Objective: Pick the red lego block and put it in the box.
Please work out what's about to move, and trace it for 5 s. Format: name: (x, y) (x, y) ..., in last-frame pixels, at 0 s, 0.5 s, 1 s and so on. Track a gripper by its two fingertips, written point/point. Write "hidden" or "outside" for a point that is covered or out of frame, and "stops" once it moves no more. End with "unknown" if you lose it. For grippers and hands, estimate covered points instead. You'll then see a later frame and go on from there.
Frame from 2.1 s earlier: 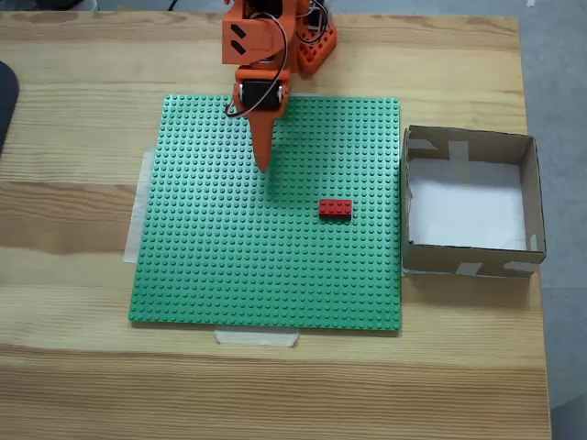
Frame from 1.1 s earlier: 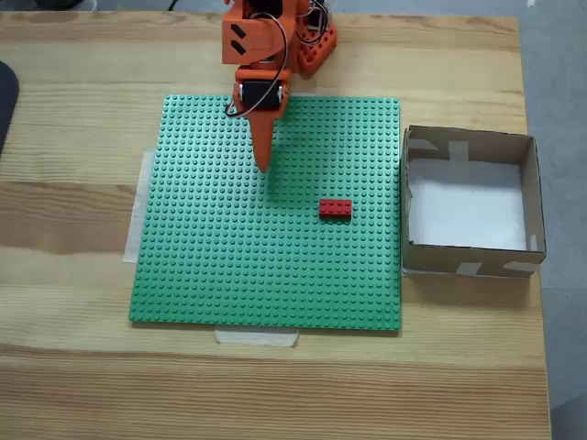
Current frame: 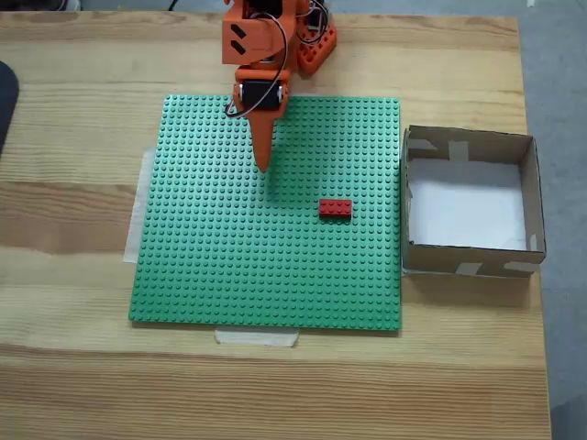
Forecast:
orange robot gripper: (262, 170)/(263, 167) (262, 170)/(263, 167) (262, 170)/(263, 167) (262, 170)/(263, 167) (262, 170)/(263, 167) (264, 168)/(265, 165) (274, 157)/(274, 153) (285, 149)/(284, 145) (299, 145)/(298, 141) (307, 170)/(306, 165) (324, 203)/(321, 181)

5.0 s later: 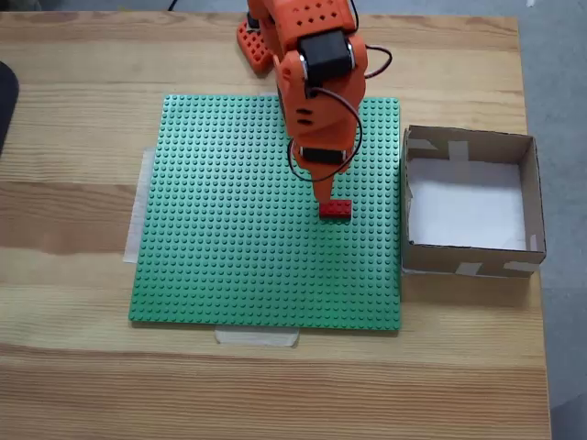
red lego block: (335, 209) (335, 209) (335, 209) (335, 209) (335, 209) (335, 207) (348, 198) (362, 188) (379, 179) (413, 170) (446, 165)
orange robot gripper: (324, 203)/(321, 181) (328, 214)/(326, 190) (332, 226)/(331, 200) (332, 233)/(332, 203) (333, 233)/(332, 203) (334, 216)/(333, 202) (349, 206)/(346, 192) (363, 196)/(360, 182) (382, 186)/(377, 172) (419, 176)/(412, 163) (454, 170)/(445, 158)

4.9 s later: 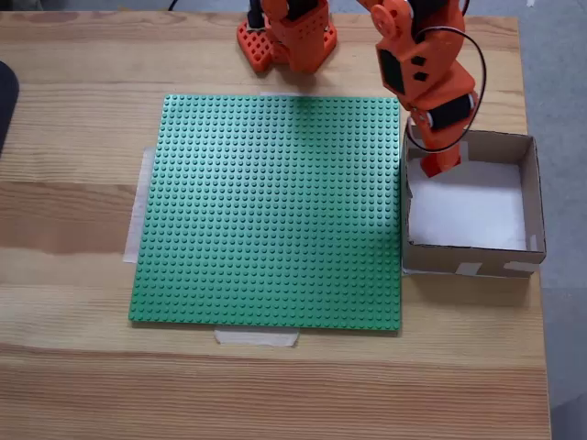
red lego block: (440, 162) (468, 174) (471, 182) (475, 180) (468, 193) (461, 206) stops
orange robot gripper: (448, 169)/(439, 156) (478, 178)/(468, 166) (480, 188)/(470, 175) (484, 186)/(474, 172) (468, 175)/(458, 162) (451, 164)/(442, 152) (387, 155)/(381, 147) (316, 168)/(314, 163) (283, 166)/(283, 161) (272, 158)/(272, 155) (273, 163)/(273, 159)

